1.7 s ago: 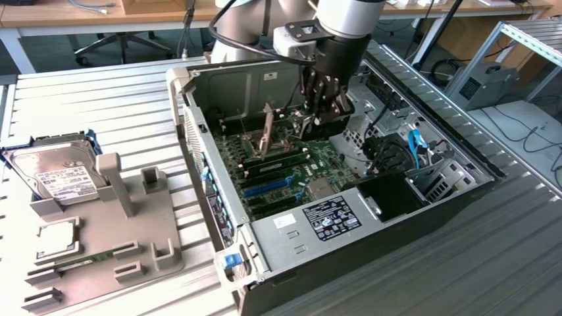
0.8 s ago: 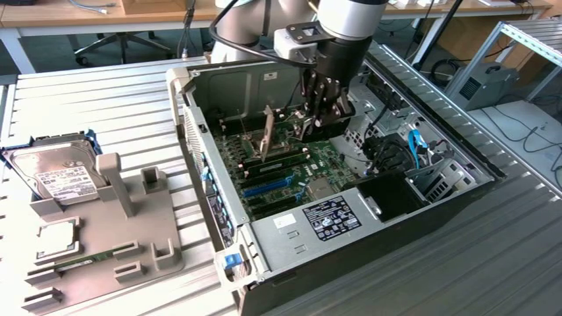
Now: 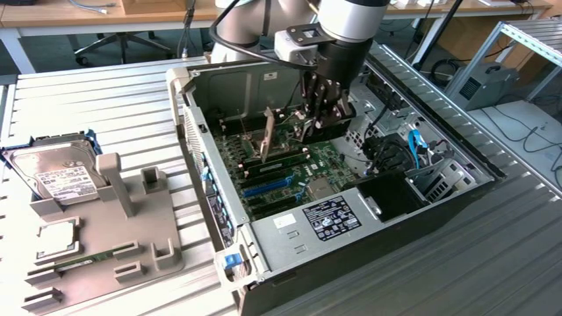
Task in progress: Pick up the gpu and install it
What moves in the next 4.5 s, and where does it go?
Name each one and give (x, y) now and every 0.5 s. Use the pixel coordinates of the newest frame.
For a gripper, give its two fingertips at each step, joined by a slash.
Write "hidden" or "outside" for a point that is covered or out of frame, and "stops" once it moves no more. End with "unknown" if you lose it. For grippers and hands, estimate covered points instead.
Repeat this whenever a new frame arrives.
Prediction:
gripper: (311, 125)/(315, 132) (311, 126)/(315, 133) (311, 127)/(315, 134) (311, 128)/(316, 135) (311, 128)/(316, 135) (312, 129)/(316, 136) (311, 130)/(316, 137) (310, 132)/(315, 139) stops

